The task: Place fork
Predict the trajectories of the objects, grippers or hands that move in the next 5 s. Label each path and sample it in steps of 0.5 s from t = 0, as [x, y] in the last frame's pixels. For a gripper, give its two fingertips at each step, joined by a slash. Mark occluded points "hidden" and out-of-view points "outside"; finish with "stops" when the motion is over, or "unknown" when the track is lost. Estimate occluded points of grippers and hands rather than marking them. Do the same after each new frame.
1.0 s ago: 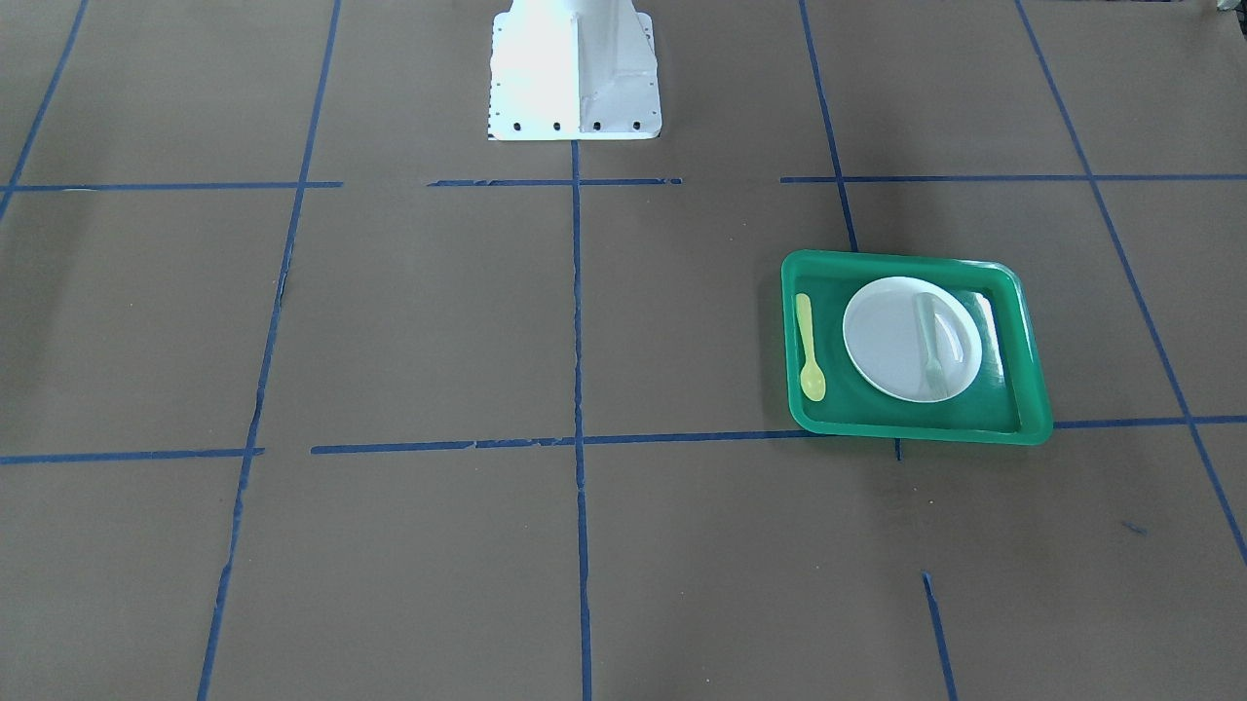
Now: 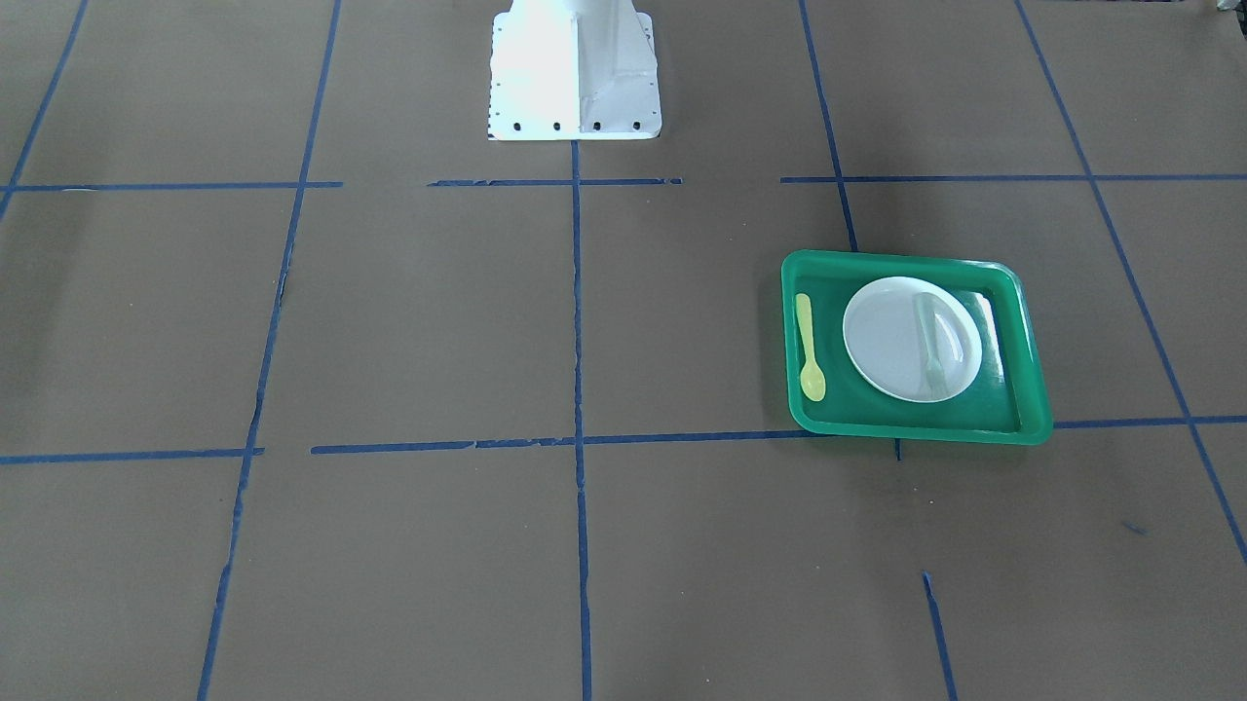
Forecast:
pale green plastic fork: [929, 341] [929, 341] [929, 341] [929, 341] [929, 341] [929, 341] [936, 346] [945, 350] [963, 353] [1009, 361] [1028, 365]
black robot gripper: outside outside [959, 323]/[1027, 329] [935, 325]/[997, 332] [916, 329]/[969, 336] [916, 332]/[958, 338] [922, 334]/[950, 337] [931, 335]/[946, 335] [946, 337]/[961, 334] [990, 344]/[1005, 340] [1010, 348]/[1025, 344]

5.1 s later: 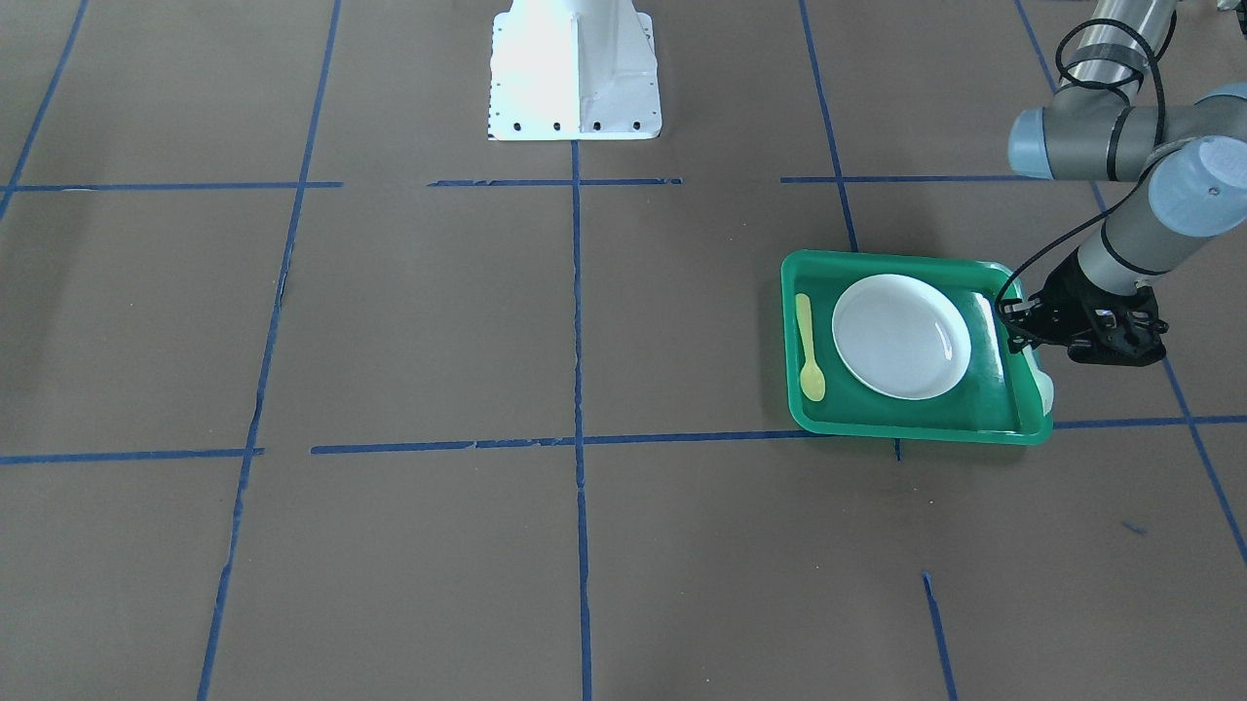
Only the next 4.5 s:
pale green plastic fork: [1033, 366] [1014, 362] [997, 358] [987, 359] [977, 360] stops
black robot gripper: [1015, 349]/[1031, 345] [997, 344]/[1012, 341] [994, 340]/[1014, 338] [1038, 335]/[1081, 336] [1081, 330]/[1148, 333] [1111, 327]/[1194, 331] outside outside outside outside

